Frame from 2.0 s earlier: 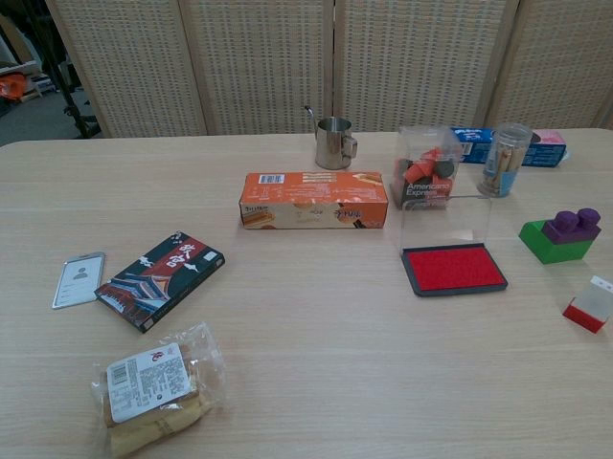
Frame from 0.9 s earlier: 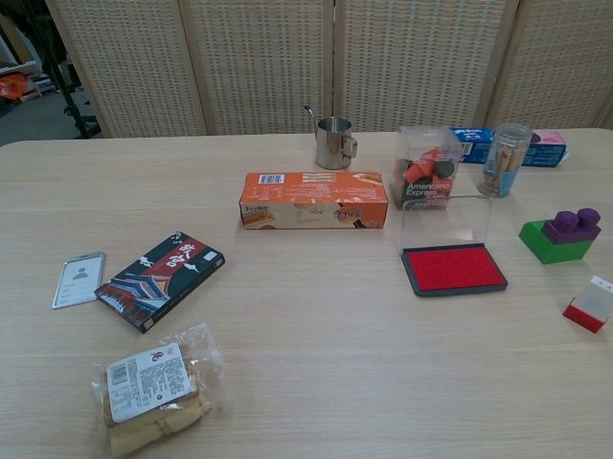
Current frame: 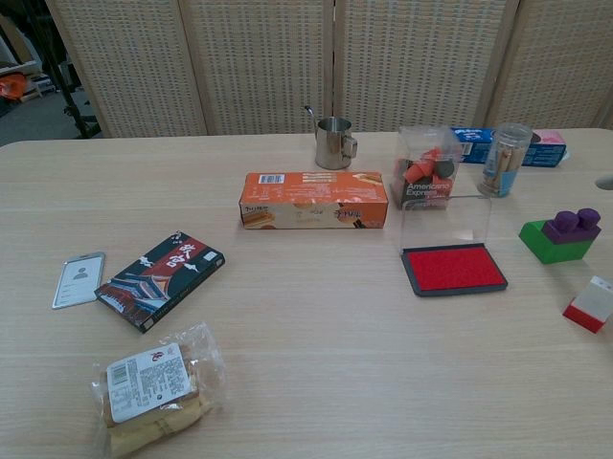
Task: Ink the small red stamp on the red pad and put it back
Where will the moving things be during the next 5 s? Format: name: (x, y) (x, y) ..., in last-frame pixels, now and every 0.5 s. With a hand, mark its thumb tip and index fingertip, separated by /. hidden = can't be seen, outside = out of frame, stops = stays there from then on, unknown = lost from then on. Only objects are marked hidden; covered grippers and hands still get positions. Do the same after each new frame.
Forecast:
five-fingered robot hand: (611, 263)/(598, 183) (611, 277)/(570, 198) (611, 285)/(557, 207) (611, 285)/(556, 205) (611, 282)/(559, 201) (611, 279)/(556, 195) (611, 277)/(558, 190) (611, 279)/(565, 197) (607, 284)/(577, 239) (604, 290)/(583, 262) (603, 294)/(584, 270)

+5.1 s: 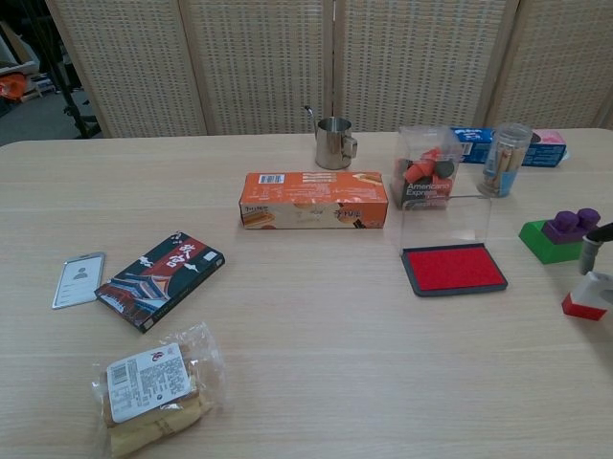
small red and white stamp: (590, 296) (590, 296) (576, 274) (551, 236) (466, 213) (452, 239) (445, 247) (445, 250) (448, 253) (449, 259) (450, 260)
five-fingered robot hand: (602, 295)/(584, 272) (602, 296)/(590, 276) (589, 275)/(581, 256) (564, 237)/(557, 218) (477, 211)/(467, 195) (460, 237)/(451, 221) (452, 245)/(444, 229) (453, 247)/(444, 231) (455, 249)/(447, 235) (456, 257)/(448, 242) (455, 261)/(447, 245)

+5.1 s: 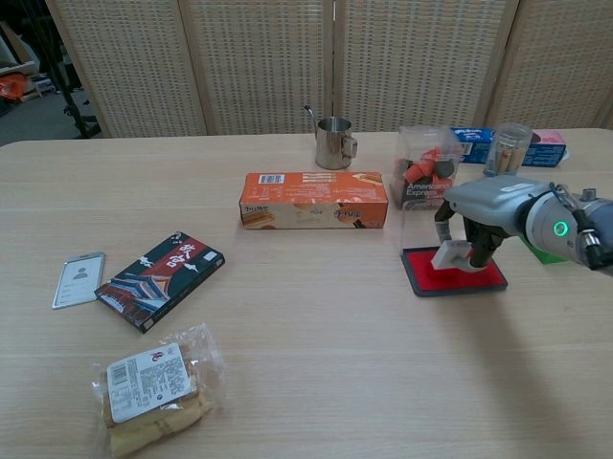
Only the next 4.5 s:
small red and white stamp: (450, 260) (447, 262) (475, 222) (534, 242) (578, 272) (583, 283) stops
five-fingered robot hand: (455, 261)/(447, 245) (453, 263)/(445, 246) (482, 221)/(473, 203) (543, 243)/(533, 224) (588, 273)/(577, 255) (595, 284)/(585, 266) (598, 289)/(585, 267) (600, 291)/(578, 266) outside outside

